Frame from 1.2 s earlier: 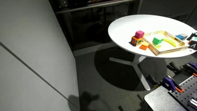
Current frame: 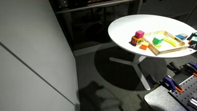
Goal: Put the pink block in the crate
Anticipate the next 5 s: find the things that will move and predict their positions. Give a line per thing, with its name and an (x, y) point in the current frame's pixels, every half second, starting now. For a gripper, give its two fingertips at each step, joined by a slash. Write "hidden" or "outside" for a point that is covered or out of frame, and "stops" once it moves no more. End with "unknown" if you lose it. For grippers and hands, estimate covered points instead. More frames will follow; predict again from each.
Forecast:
pink block: (139, 35) (139, 35) (139, 35) (139, 35) (139, 35) (139, 35) (139, 35) (139, 35) (139, 35) (139, 35) (143, 31)
gripper: (161, 1)/(146, 3) (154, 9)/(141, 10) (148, 16)/(138, 18) (145, 16)/(136, 19) (144, 16)/(135, 18) (144, 18)/(135, 21) (142, 25)/(134, 28) (144, 28)/(135, 31) (144, 31)/(136, 34) (143, 33)/(138, 35) (146, 30)/(141, 31)

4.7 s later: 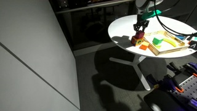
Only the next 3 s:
pink block: (140, 35) (146, 30) (158, 31) (166, 38) (167, 42) stops
gripper: (143, 32)/(138, 34) (149, 28)/(144, 30) (161, 29)/(155, 30) (174, 27)/(163, 29) (170, 23)/(157, 24) (164, 23)/(152, 25) (160, 20)/(149, 22)

